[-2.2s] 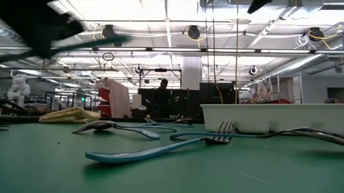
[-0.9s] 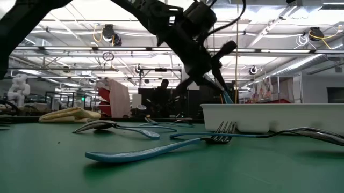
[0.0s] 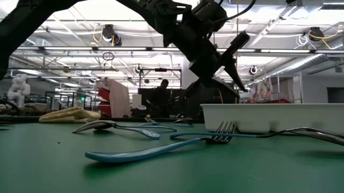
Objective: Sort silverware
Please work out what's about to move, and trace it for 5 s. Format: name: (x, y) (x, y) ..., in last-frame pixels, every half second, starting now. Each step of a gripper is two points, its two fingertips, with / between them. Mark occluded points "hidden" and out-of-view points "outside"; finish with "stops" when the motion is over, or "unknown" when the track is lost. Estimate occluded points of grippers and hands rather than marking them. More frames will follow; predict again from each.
blue-handled spoon: (123, 127) (123, 127) (123, 127) (123, 127) (123, 127) (123, 127) (123, 127) (123, 127) (135, 119) (193, 77) (251, 35)
robot's left gripper: (244, 92)/(239, 97) (236, 38)/(235, 42) (154, 42)/(156, 40) (151, 84)/(155, 82) (138, 110)/(141, 109) (133, 95)/(132, 93) (137, 104)/(137, 104) (130, 124)/(130, 125) (126, 140)/(126, 140) (162, 92)/(162, 92) (254, 18)/(254, 18)
robot's right gripper: outside/(287, 2) outside/(288, 2) outside/(287, 2) outside/(288, 3) outside/(289, 4) outside/(290, 5) (298, 11)/(293, 18) (295, 15)/(289, 22) stops

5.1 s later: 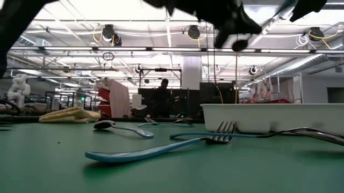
blue-handled spoon: (262, 27) (264, 94) (252, 104) (259, 100) (261, 98) (262, 96) hidden hidden hidden hidden hidden
white cutlery tray: (277, 119) (277, 119) (269, 119) stops
robot's left gripper: (261, 26)/(261, 26) (272, 93)/(272, 93) (260, 110)/(260, 111) (266, 102)/(265, 102) (265, 99)/(265, 99) (270, 92)/(267, 96) (265, 96)/(261, 100) (221, 2)/(221, 2) outside outside outside
robot's right gripper: (293, 14)/(291, 21) (293, 13)/(292, 21) (290, 11)/(289, 19) (291, 10)/(289, 19) (291, 10)/(289, 19) (291, 10)/(289, 19) (291, 10)/(289, 19) (310, 33)/(303, 48) (307, 83)/(300, 90) (314, 107)/(305, 110) (306, 115)/(296, 117)

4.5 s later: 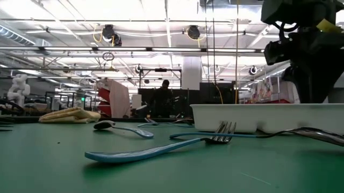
robot's right gripper: (314, 107)/(305, 110) (306, 115)/(296, 117) (289, 100)/(282, 104) (309, 107)/(300, 109) (288, 107)/(280, 111) (306, 104)/(299, 105) (307, 113)/(298, 113) (281, 109)/(274, 112) (260, 110)/(258, 110) (263, 114)/(260, 113) (263, 123)/(262, 120)

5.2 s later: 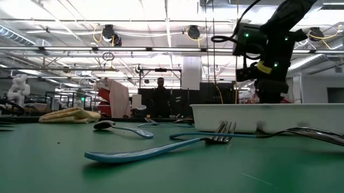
large blue-handled spoon: (262, 136) (262, 136) (262, 136) (262, 136) (262, 136) (266, 134) (275, 134) (281, 105) (272, 77) (261, 70) (271, 82)
blue-handled fork: (164, 146) (164, 146) (164, 146) (164, 146) (164, 146) (185, 127) (211, 102) (219, 122) (224, 138) stops
robot's right gripper: (259, 122)/(259, 119) (263, 125)/(262, 123) (266, 125)/(267, 120) (259, 76)/(255, 85) (272, 87)/(258, 100) (234, 110)/(230, 126) (265, 159)/(264, 155) (278, 137)/(278, 137) (251, 46)/(251, 46) (270, 72)/(270, 72) (285, 87)/(285, 87)

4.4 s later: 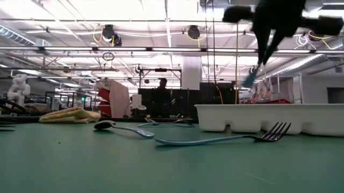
large blue-handled spoon: (259, 68) (269, 80) (280, 91) hidden hidden hidden hidden hidden hidden hidden hidden
robot's right gripper: (263, 63)/(263, 63) (286, 86)/(286, 86) (278, 97)/(277, 96) (283, 86)/(269, 81) (312, 99)/(301, 97) (293, 106)/(286, 105) (285, 110)/(280, 110) (286, 112)/(281, 112) (289, 114)/(286, 114) (291, 119)/(290, 119) (293, 123)/(293, 123)

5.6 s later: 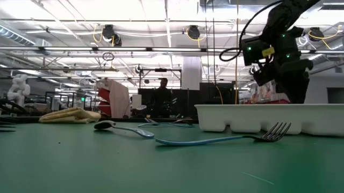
large blue-handled spoon: hidden (286, 100) (269, 85) (265, 92) (264, 105) hidden hidden hidden hidden hidden hidden
robot's right gripper: (300, 113)/(300, 113) (284, 91)/(284, 91) (269, 73)/(269, 73) (267, 80)/(267, 80) (261, 101)/(261, 101) (263, 111)/(263, 111) (240, 84)/(241, 87) (193, 74)/(194, 75) (190, 103)/(186, 103) (183, 115)/(178, 114) (179, 122)/(175, 122)

